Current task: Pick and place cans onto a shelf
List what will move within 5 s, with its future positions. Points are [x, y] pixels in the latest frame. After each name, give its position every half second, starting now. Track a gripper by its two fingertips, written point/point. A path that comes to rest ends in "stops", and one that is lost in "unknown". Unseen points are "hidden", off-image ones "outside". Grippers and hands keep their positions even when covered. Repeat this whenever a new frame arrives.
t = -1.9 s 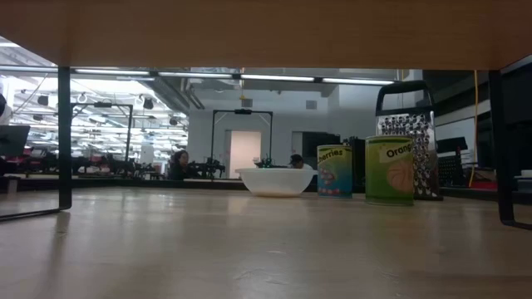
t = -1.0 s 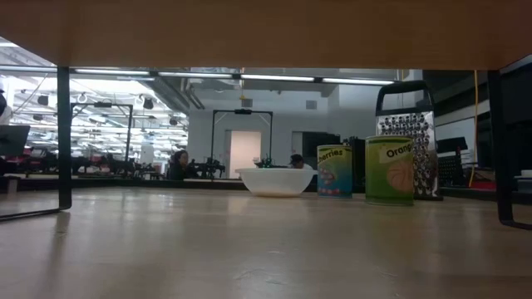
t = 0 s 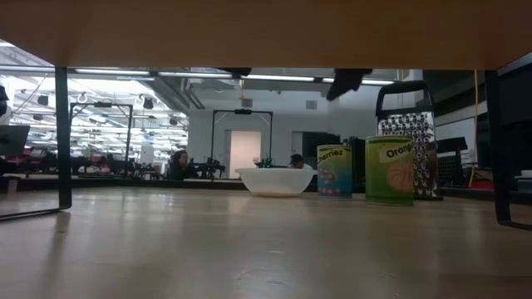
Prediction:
blue cherries can: [334, 171] [334, 171] [334, 171] [334, 171] [333, 171] [333, 171] [333, 171] [331, 171] [330, 171] [328, 163] [325, 143]
right gripper: [327, 99]/[332, 100] [330, 129]/[334, 130] [336, 140]/[340, 141] [334, 143]/[338, 144] [333, 144]/[338, 145] [333, 142]/[337, 144] [331, 142]/[335, 144] [328, 144]/[332, 146] [324, 146]/[329, 148] [322, 139]/[326, 141] [321, 118]/[325, 120]

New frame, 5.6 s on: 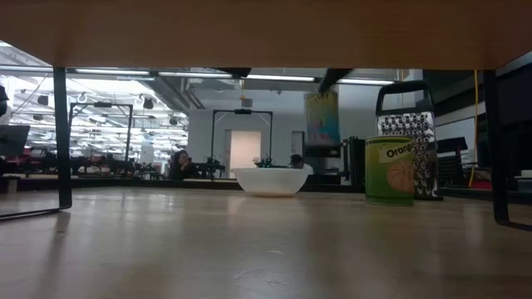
right gripper: [319, 93]/[323, 95] outside outside outside outside outside outside outside outside outside [287, 102]/[291, 103]

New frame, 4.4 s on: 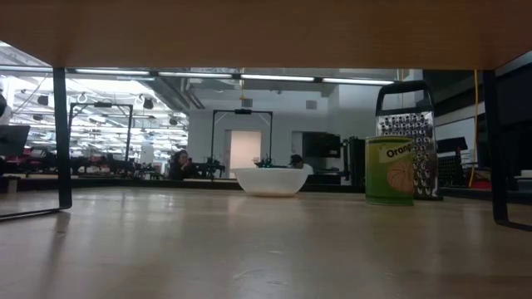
right gripper: outside [288, 92]/[292, 94] [287, 140]/[290, 141] [288, 154]/[292, 156] [288, 156]/[292, 158] [288, 156]/[291, 157] [287, 155]/[291, 156] [283, 154]/[288, 154] [284, 158]/[289, 158] [280, 150]/[285, 151] [277, 145]/[283, 146]

